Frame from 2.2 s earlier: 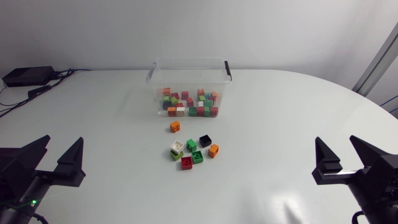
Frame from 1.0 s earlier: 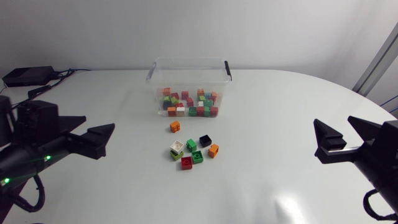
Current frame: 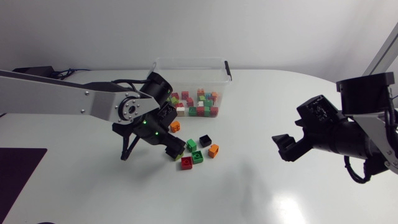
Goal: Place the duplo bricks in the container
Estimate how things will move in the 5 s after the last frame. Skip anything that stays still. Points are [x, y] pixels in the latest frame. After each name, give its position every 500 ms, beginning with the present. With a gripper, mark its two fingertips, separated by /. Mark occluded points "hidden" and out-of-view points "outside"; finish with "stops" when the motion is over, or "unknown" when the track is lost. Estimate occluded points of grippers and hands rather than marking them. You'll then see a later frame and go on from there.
white duplo brick: hidden hidden hidden hidden [173, 99] [172, 75] [176, 67] hidden [191, 103] stops
orange duplo brick: [213, 151] [213, 151] [213, 151] [213, 151] [213, 151] [214, 151] [215, 145] [219, 125] [216, 80] [210, 64] [208, 81]
robot's left gripper: [160, 143]/[179, 155] [169, 144]/[180, 152] [172, 149]/[180, 155] [177, 139]/[184, 144] [166, 110]/[174, 114] [166, 76]/[174, 80] [173, 69]/[180, 72] [168, 66]/[178, 69] [149, 59]/[170, 64] [142, 90]/[161, 101] [156, 118]/[170, 131]
robot's right gripper: [270, 143]/[294, 127] [257, 150]/[278, 132] [254, 150]/[275, 132] [241, 158]/[258, 138] [217, 163]/[229, 144] [209, 161]/[217, 148] [216, 159]/[220, 153] [216, 132]/[221, 125] [211, 81]/[217, 75] [207, 69]/[213, 65] [202, 68]/[208, 65]

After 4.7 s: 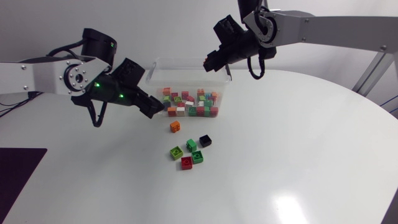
orange duplo brick: [208, 62] [207, 93] [210, 95] hidden hidden hidden hidden [210, 95] stops
orange duplo brick: [175, 127] [175, 127] [175, 126] [171, 118] [166, 109] [160, 94] [161, 67] [171, 57] [175, 105] stops
black duplo brick: [205, 141] [205, 141] [205, 141] [205, 141] [205, 141] [205, 141] [208, 136] [218, 106] [213, 73] [198, 72] [185, 93]
robot's left gripper: [148, 99]/[165, 112] [158, 124]/[172, 137] [165, 121]/[177, 133] [172, 124]/[178, 131] [175, 128]/[178, 131] [162, 96]/[166, 100] [163, 70]/[167, 73] [171, 59]/[177, 62] [156, 57]/[174, 66] [143, 86]/[161, 102] [164, 126]/[176, 146]
robot's right gripper: [204, 68]/[210, 64] [199, 68]/[211, 61] [207, 76]/[226, 64] [206, 132]/[222, 117] [200, 141]/[217, 130] [200, 148]/[212, 140] [205, 142]/[211, 138] [210, 112]/[217, 108] [202, 78]/[210, 74] [191, 72]/[198, 69] [194, 72]/[211, 65]

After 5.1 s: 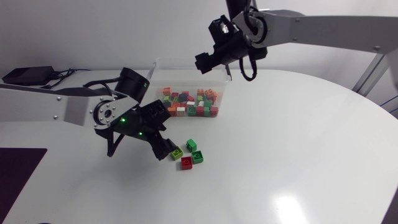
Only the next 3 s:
lime green duplo brick: [176, 153] [176, 153] hidden hidden [162, 116] [164, 101] hidden
robot's left gripper: [165, 132]/[177, 152] [167, 144]/[177, 163] [177, 148]/[182, 157] [172, 151]/[176, 157] [166, 120]/[171, 128] [166, 100]/[171, 107] [173, 75]/[179, 81]
robot's right gripper: [196, 71]/[215, 63] [210, 96]/[229, 84] [215, 156]/[226, 134] [210, 185]/[209, 161] [200, 175]/[199, 153] [195, 171]/[194, 151] [200, 167]/[199, 159]

